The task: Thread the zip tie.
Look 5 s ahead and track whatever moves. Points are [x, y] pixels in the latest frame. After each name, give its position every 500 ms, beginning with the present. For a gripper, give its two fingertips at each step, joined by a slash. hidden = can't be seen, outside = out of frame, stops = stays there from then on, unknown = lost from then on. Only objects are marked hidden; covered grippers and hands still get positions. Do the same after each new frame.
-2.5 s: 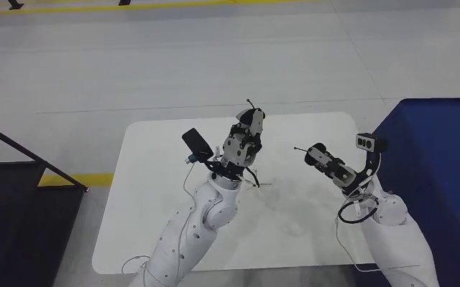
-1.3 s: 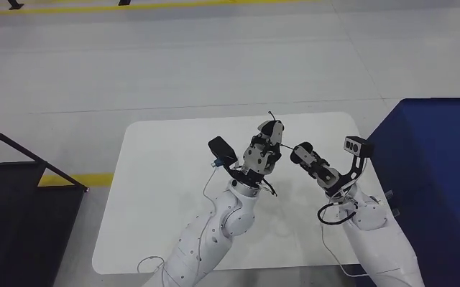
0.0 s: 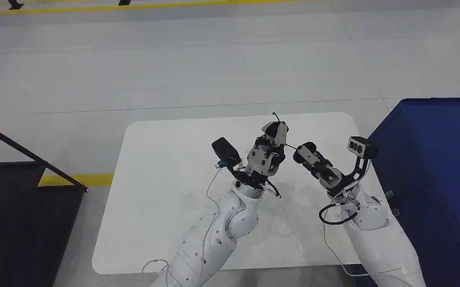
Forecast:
robot's left gripper: [283, 121]/[284, 121] [283, 121]/[283, 122] [280, 120]/[281, 120] [280, 121]/[280, 121] [283, 121]/[284, 122] [284, 123]/[285, 123] [283, 121]/[283, 121] [276, 121]/[276, 122] [273, 123]/[273, 123] [274, 125]/[274, 125] [263, 121]/[281, 131]

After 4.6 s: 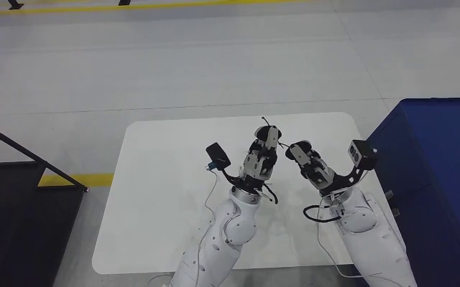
black zip tie: [273, 132] [279, 129] [284, 120] [283, 119] [283, 118] [283, 117] [285, 118] [282, 119] [281, 121] [277, 122] [273, 122]
black zip tie: [293, 149] [295, 142] [299, 137] [298, 136] stops
robot's left gripper: [274, 125]/[274, 125] [259, 120]/[283, 136] [245, 119]/[275, 145] [250, 120]/[298, 155] [243, 117]/[283, 142] [274, 128]/[291, 140] [277, 129]/[284, 134] [279, 131]/[285, 136] [281, 133]/[282, 134] [279, 130]/[291, 140] [258, 124]/[301, 155]
robot's right gripper: [291, 146]/[291, 146] [293, 138]/[293, 138] [298, 132]/[297, 132] [297, 132]/[297, 132] [297, 131]/[297, 132] [294, 132]/[293, 132] [295, 132]/[295, 132] [294, 134]/[293, 134] [295, 132]/[295, 133] [298, 129]/[298, 130] [298, 128]/[298, 129]

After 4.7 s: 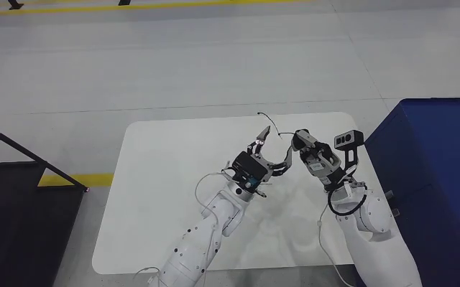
black zip tie: [273, 123] [273, 122] [273, 121] [274, 120] [274, 120] [275, 119] [279, 120] [291, 125] [297, 128] [294, 131] [287, 134]
black zip tie: [296, 134] [295, 134] [295, 133] [294, 133] [294, 132] [294, 132] [297, 129] [309, 121] [319, 116] [320, 118] [317, 123]
robot's left gripper: [267, 125]/[300, 150] [261, 124]/[298, 150] [273, 128]/[287, 137] [279, 131]/[280, 131] [272, 127]/[287, 137] [276, 130]/[280, 133] [278, 132]/[279, 132] [282, 135]/[283, 135] [283, 137]/[283, 138] [284, 141]/[284, 141] [257, 132]/[294, 160]
robot's right gripper: [297, 130]/[296, 130] [297, 129]/[297, 129] [296, 128]/[296, 128] [295, 127]/[295, 127] [295, 127]/[295, 127] [294, 128]/[294, 128] [296, 126]/[295, 126] [309, 117]/[308, 117] [323, 109]/[323, 110] [322, 114]/[321, 114] [326, 115]/[326, 115]

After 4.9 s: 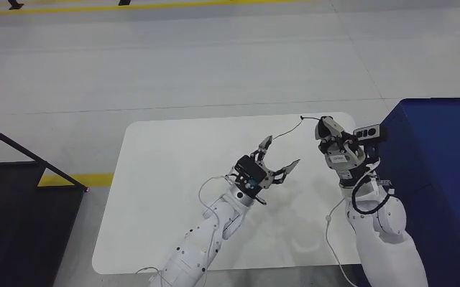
black zip tie: [290, 131] [275, 150] [247, 198] [242, 218] [256, 208] [271, 198] [275, 190] [272, 184] [268, 188] [272, 194] [272, 194]
black zip tie: [320, 120] [306, 134] [275, 169] [267, 184] [281, 176] [294, 168] [294, 164] [284, 163] [271, 171] [257, 182] [257, 182]
robot's left gripper: [269, 135]/[301, 161] [202, 115]/[252, 136] [196, 115]/[247, 135] stops
robot's right gripper: [323, 116]/[323, 116] [321, 119]/[321, 119] [258, 180]/[257, 180] [250, 200]/[250, 201] [298, 184]/[298, 185] [310, 147]/[309, 148] [300, 141]/[300, 141] [290, 155]/[290, 155] [272, 157]/[275, 167] [335, 110]/[324, 133] [365, 113]/[347, 131]

